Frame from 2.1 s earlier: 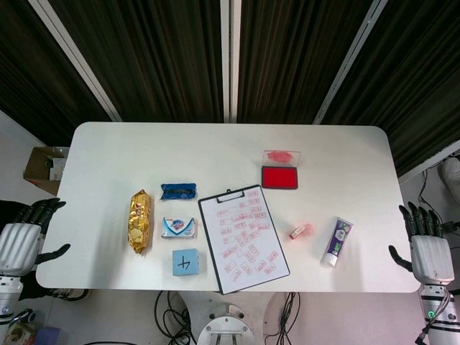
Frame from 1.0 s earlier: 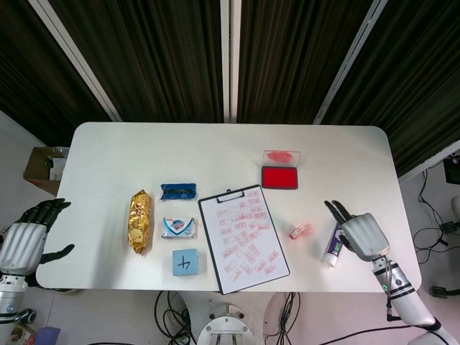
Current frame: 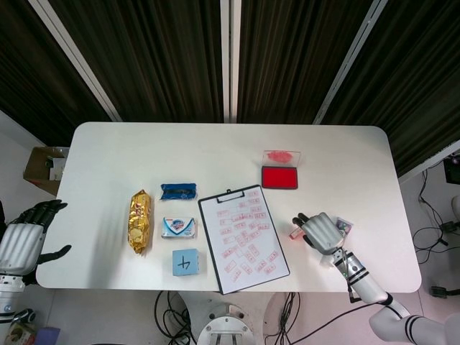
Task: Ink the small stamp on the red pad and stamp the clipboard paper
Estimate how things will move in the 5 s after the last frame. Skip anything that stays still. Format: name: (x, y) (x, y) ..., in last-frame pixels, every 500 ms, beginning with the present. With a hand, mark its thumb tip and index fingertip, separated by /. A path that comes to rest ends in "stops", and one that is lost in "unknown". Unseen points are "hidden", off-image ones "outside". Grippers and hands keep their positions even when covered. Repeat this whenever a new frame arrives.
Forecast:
small white and red stamp: (298, 231) (298, 231) (297, 232) (297, 223) (295, 204) (292, 182) (289, 175) (285, 173) stops
left robot hand: (70, 247)/(67, 204) (69, 246)/(65, 203) (68, 246)/(64, 203) (67, 246)/(62, 204) (65, 246)/(61, 204) (63, 246)/(58, 204) stops
right robot hand: (304, 236)/(294, 221) (301, 236)/(293, 224) (299, 235)/(292, 226) (299, 227)/(294, 218) (297, 208)/(293, 199) (293, 187)/(290, 176) (290, 180)/(287, 169) stops

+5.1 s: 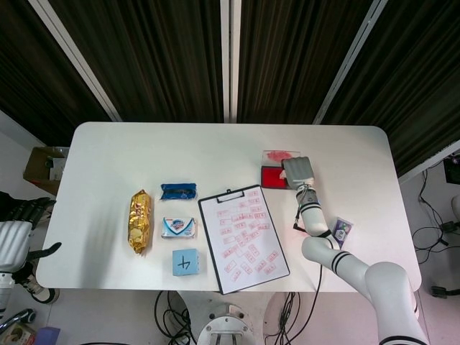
small white and red stamp: (285, 174) (272, 181) (247, 198) (226, 203) (216, 206) (215, 207) (215, 207) (214, 207) (213, 207) (212, 202) (237, 198)
left robot hand: (60, 243)/(55, 201) (63, 243)/(58, 201) (62, 245)/(56, 203) (54, 247)/(47, 205) (47, 248)/(37, 206) (43, 249)/(33, 205) (43, 249)/(33, 205) (44, 249)/(34, 206) (43, 249)/(33, 205) (46, 248)/(36, 205) (54, 247)/(45, 205)
right robot hand: (286, 179)/(283, 169) (274, 187)/(271, 176) (250, 202)/(245, 192) (229, 207)/(223, 198) (218, 210)/(212, 201) (217, 211)/(211, 202) (217, 211)/(210, 202) (216, 211)/(209, 202) (216, 211)/(209, 202) (214, 206)/(209, 197) (240, 203)/(235, 192)

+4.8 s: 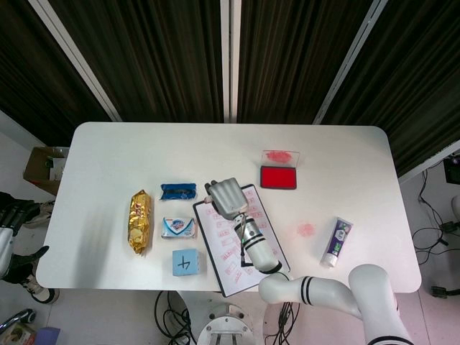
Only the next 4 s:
small white and red stamp: (211, 198) (277, 198) (304, 220) (302, 224) stops
left robot hand: (48, 247)/(39, 206) (62, 247)/(55, 205) (68, 249)/(63, 206) stops
right robot hand: (213, 203)/(208, 193) (279, 203)/(275, 192) (305, 224)/(301, 214) (303, 229)/(299, 219) (303, 230)/(299, 221) (303, 230)/(299, 220) (304, 230)/(297, 217) (310, 234)/(299, 211) (318, 240)/(303, 206)

